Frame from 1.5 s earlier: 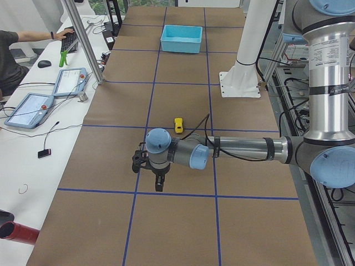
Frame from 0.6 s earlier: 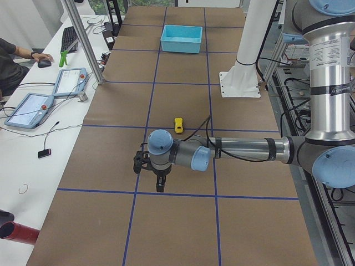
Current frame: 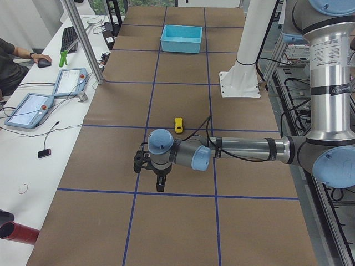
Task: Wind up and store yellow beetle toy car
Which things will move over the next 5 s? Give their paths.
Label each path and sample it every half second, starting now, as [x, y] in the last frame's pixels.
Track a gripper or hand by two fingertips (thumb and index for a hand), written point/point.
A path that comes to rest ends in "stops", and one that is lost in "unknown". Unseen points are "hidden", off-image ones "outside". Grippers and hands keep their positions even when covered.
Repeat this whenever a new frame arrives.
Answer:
person's hand: [38, 63]/[49, 62] [49, 54]/[59, 51] [59, 47]/[68, 43] [52, 54]/[62, 49] [45, 60]/[55, 56] [38, 67]/[49, 63] stops
robot's left gripper: [161, 188]/[164, 169] [161, 187]/[163, 168] [159, 185]/[162, 166] [157, 180]/[161, 162] [154, 169]/[159, 153] [156, 144]/[164, 130] [162, 122]/[172, 112] [174, 115]/[185, 109] [172, 116]/[186, 114] [172, 117]/[186, 117] [173, 119]/[187, 120]

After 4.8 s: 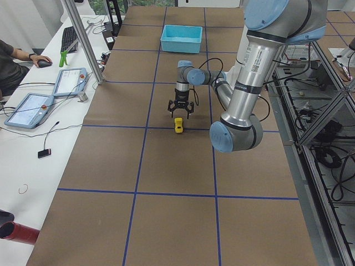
robot's left gripper: [173, 118]/[187, 119] [172, 120]/[186, 121] [172, 122]/[185, 123] [172, 123]/[184, 124] [174, 123]/[181, 124] [173, 119]/[180, 120] [175, 121]/[182, 122] [177, 122]/[184, 122] [176, 121]/[183, 122] [176, 122]/[183, 123] [177, 127]/[184, 128]

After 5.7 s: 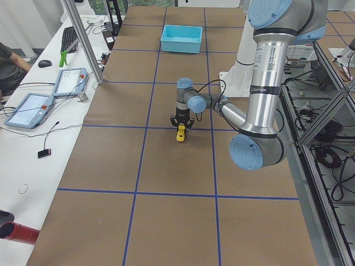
yellow beetle toy car: [181, 133] [182, 135] [183, 136] [184, 138] [185, 139] [186, 141] [187, 142] [188, 139] [192, 108] [196, 77] [199, 62]
robot's left gripper: [178, 132]/[185, 133] [179, 134]/[186, 135] [181, 135]/[188, 136] [181, 136]/[188, 137] [183, 138]/[189, 139] [184, 140]/[191, 141] [184, 140]/[191, 142] [183, 140]/[193, 142] [181, 138]/[195, 141] [179, 138]/[194, 141] [175, 140]/[190, 142]

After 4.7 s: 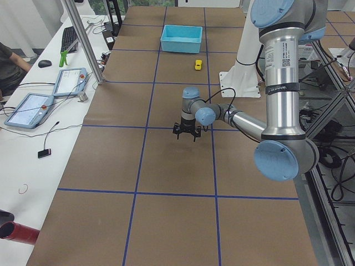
yellow beetle toy car: [198, 65] [199, 61] [200, 57] stops
robot's left gripper: [178, 139]/[193, 141] [171, 141]/[187, 142] [165, 147]/[181, 146] [165, 154]/[175, 142] [165, 153]/[169, 137] [163, 160]/[164, 142] [162, 169]/[162, 151] [162, 173]/[161, 154] stops
robot's right gripper: [187, 3]/outside [187, 3]/outside [187, 3]/outside [185, 0]/outside outside [184, 3]/[178, 0] [188, 19]/[179, 17] [198, 35]/[187, 33] [204, 43]/[193, 42] [205, 49]/[194, 48] [205, 52]/[194, 52]

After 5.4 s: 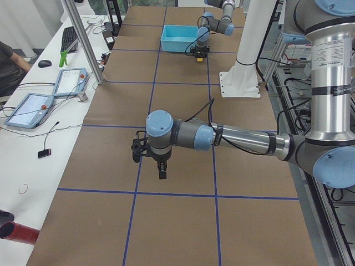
yellow beetle toy car: [200, 57] [200, 57] [199, 56] [192, 45] [185, 35] [184, 33] [183, 32] [188, 36] [192, 39] stops
robot's right gripper: [205, 53]/[194, 54] [205, 54]/[195, 55] [203, 55]/[198, 55] [198, 47]/[193, 48] [188, 31]/[183, 32] [186, 27]/[181, 28] [186, 30]/[180, 31] [186, 30]/[176, 31] [178, 16]/[169, 14] outside outside

